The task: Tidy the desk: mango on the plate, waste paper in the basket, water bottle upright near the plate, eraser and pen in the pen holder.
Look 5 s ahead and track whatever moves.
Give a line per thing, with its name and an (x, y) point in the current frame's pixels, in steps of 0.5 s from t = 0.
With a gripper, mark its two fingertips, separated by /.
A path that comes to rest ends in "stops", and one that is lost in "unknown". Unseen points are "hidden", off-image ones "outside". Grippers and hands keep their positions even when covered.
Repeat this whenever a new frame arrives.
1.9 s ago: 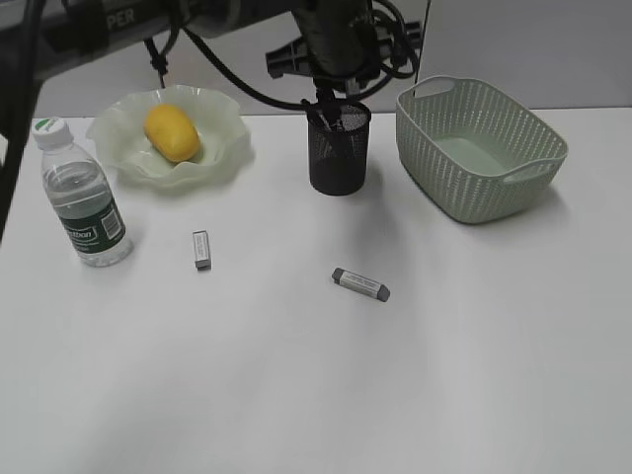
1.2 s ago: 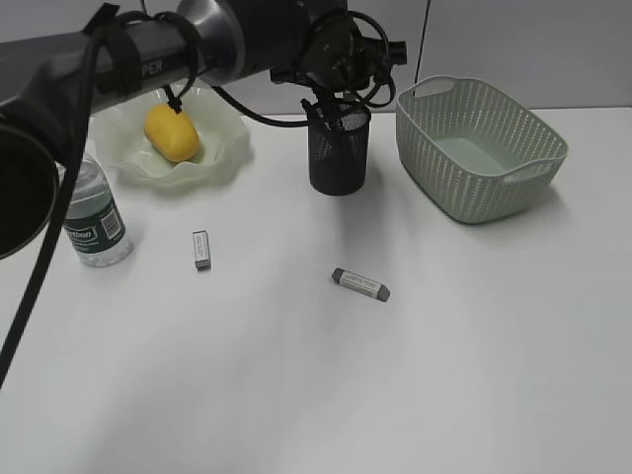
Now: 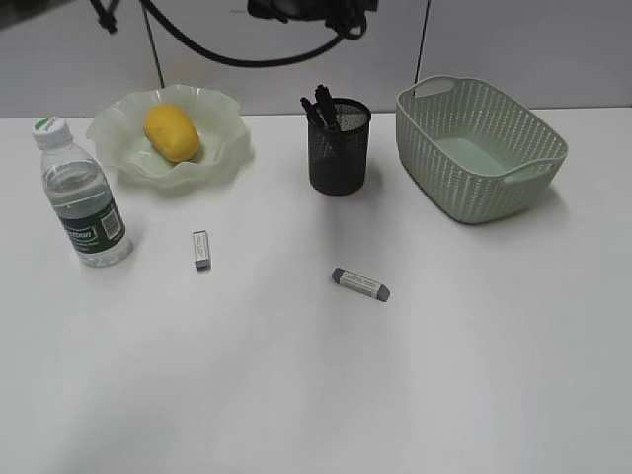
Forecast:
robot's left gripper: (292, 15)/(338, 20) outside outside/(16, 5) outside outside stops

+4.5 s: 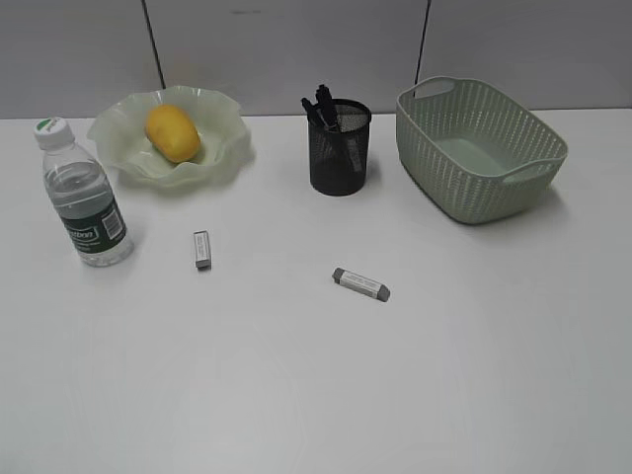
grey eraser with white sleeve: (361, 284) (361, 284) (361, 284) (361, 284) (361, 284) (361, 284) (353, 264) (337, 227) (322, 190) (332, 133) (342, 76)
robot's right gripper: outside outside outside (514, 167)/(545, 140) (378, 245)/(396, 219) (354, 278)/(367, 254) (353, 288)/(363, 269) (352, 288)/(359, 275) (313, 182)/(321, 173) outside (338, 71)/(350, 67)

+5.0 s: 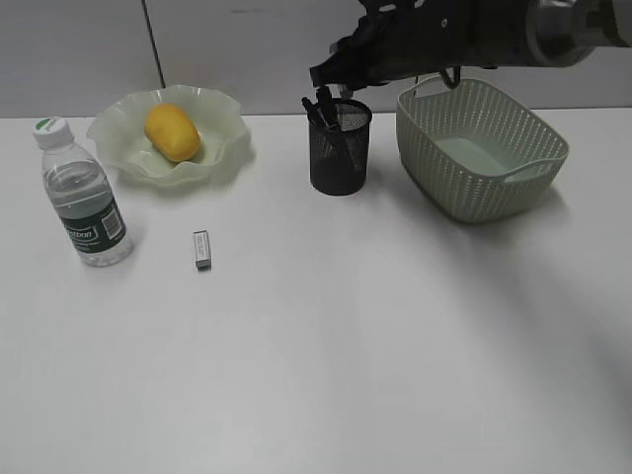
robot's right gripper: (338, 71)/(350, 67) (325, 95)/(361, 83) (372, 38)/(410, 32) (552, 62)/(598, 53) outside outside stops

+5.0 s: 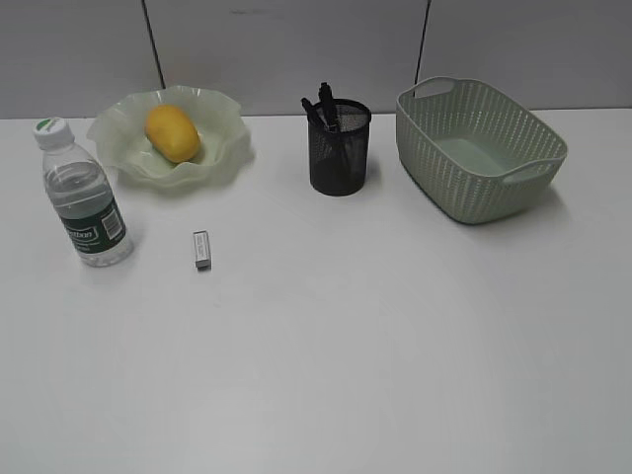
robot's left gripper: outside outside outside (118, 134)/(185, 130) (189, 213)/(239, 206) (174, 219)/(218, 212) (178, 231)/(214, 224) (179, 230)/(213, 223) (179, 239)/(213, 232) (183, 239)/(215, 232) (187, 243)/(214, 238)

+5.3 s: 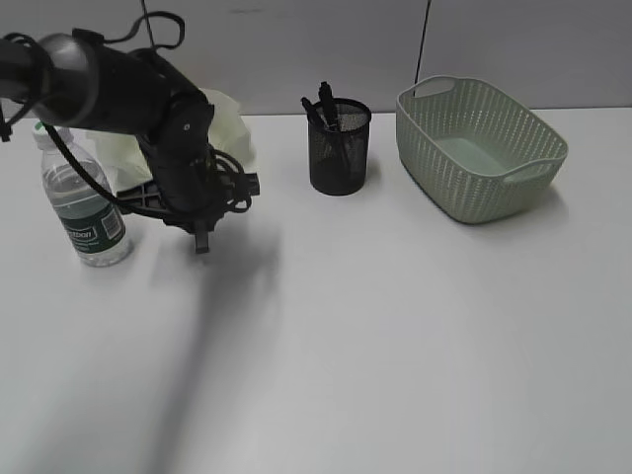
grey eraser with white sleeve: (201, 235) (269, 58) (341, 46) (348, 91) hidden hidden hidden hidden hidden hidden hidden
robot's left gripper: (196, 227)/(209, 225) (271, 31)/(284, 29) (342, 22)/(354, 23) (350, 75)/(360, 77) (332, 51)/(370, 58) outside outside outside outside stops

